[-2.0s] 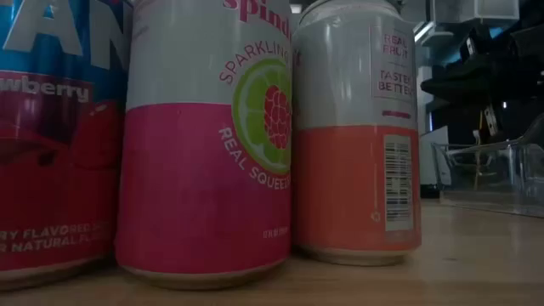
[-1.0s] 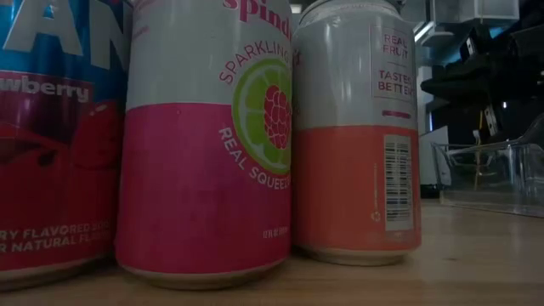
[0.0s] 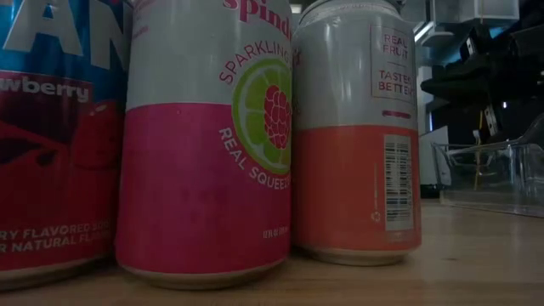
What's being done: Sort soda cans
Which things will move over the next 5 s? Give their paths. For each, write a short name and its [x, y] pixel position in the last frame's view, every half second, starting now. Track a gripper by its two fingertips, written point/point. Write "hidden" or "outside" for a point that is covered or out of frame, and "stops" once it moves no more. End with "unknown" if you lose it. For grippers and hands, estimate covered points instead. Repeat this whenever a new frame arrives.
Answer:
robot's left gripper: [142, 89]/[141, 89] [142, 87]/[142, 87] [143, 80]/[143, 80] [141, 36]/[141, 36] outside [138, 58]/[138, 57] [119, 88]/[120, 86] [119, 130]/[116, 130] [121, 152]/[112, 154] [125, 157]/[125, 157] [153, 154]/[153, 154]

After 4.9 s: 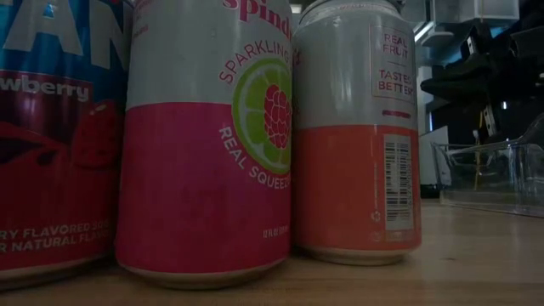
robot's left gripper: [150, 155]/[149, 155] [170, 148]/[170, 148] [169, 161]/[169, 161] [186, 162]/[185, 163] [191, 156]/[191, 157] [192, 153]/[191, 159] [204, 120]/[204, 128] [224, 81]/[227, 84] [218, 98]/[219, 97] [205, 83]/[207, 77] [200, 97]/[202, 91]
robot's right gripper: [421, 93]/[421, 91] [421, 93]/[421, 92] [420, 89]/[420, 88] [419, 92]/[418, 90] [419, 92]/[418, 91] [419, 92]/[418, 91] [419, 92]/[418, 90] [419, 74]/[419, 63] [386, 85]/[383, 64] [341, 130]/[331, 118] [322, 155]/[313, 147]

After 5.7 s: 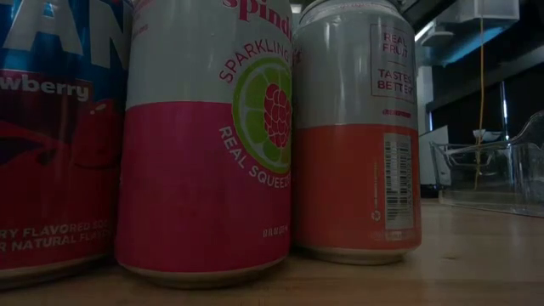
clear plastic bin: [496, 176] [496, 176] [496, 176] [496, 176] [496, 176] [496, 176] [497, 176] [493, 172] [485, 167] stops
robot's right gripper: [322, 165]/[319, 163] [331, 161]/[330, 161] [351, 157]/[351, 157] [366, 152]/[366, 152] [353, 165]/[351, 165] [352, 158]/[341, 155] [377, 144]/[362, 141] [361, 172]/[354, 168] [347, 167]/[342, 163] [335, 175]/[330, 169] [316, 167]/[313, 161]

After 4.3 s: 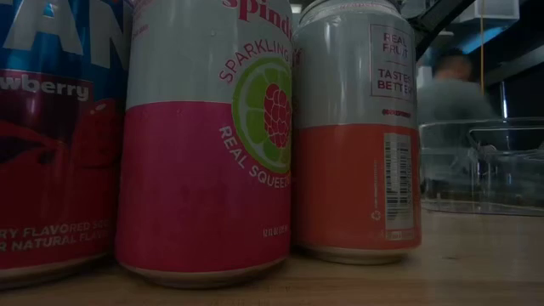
clear plastic bin: [483, 167] [483, 167] [483, 167] [483, 167] [483, 167] [483, 167] [483, 167] [477, 167] [467, 168] [455, 169] [457, 172]
robot's right gripper: [336, 167]/[331, 162] [320, 165]/[317, 159] [322, 149]/[318, 143] [388, 91]/[379, 88] [432, 75]/[405, 77] outside/[494, 94] outside/[500, 153] [512, 154]/[502, 153] [469, 158]/[468, 158] [481, 158]/[481, 158] [487, 169]/[486, 169]

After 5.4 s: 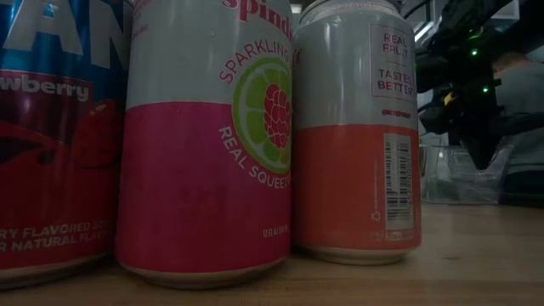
robot's right gripper: [487, 170]/[486, 170] [489, 169]/[488, 169] [487, 163]/[486, 163] [479, 146]/[464, 145] [382, 88]/[370, 83] [315, 46]/[305, 33] [312, 34]/[286, 6] [339, 0]/outside outside [354, 12]/outside [370, 57]/[280, 45]

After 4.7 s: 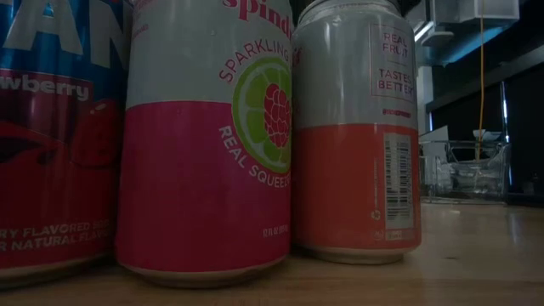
pink and white soda can: hidden hidden hidden hidden hidden hidden hidden [404, 98] [402, 114] [407, 138] [415, 158]
robot's right gripper: [377, 41]/[288, 33] [369, 71]/[279, 57] [362, 99]/[275, 83] [370, 128]/[280, 117] [367, 125]/[286, 117] [389, 118]/[317, 114] [413, 95]/[350, 93] [412, 86]/[370, 80] [405, 98]/[383, 92] [411, 134]/[401, 127] [423, 157]/[415, 148]

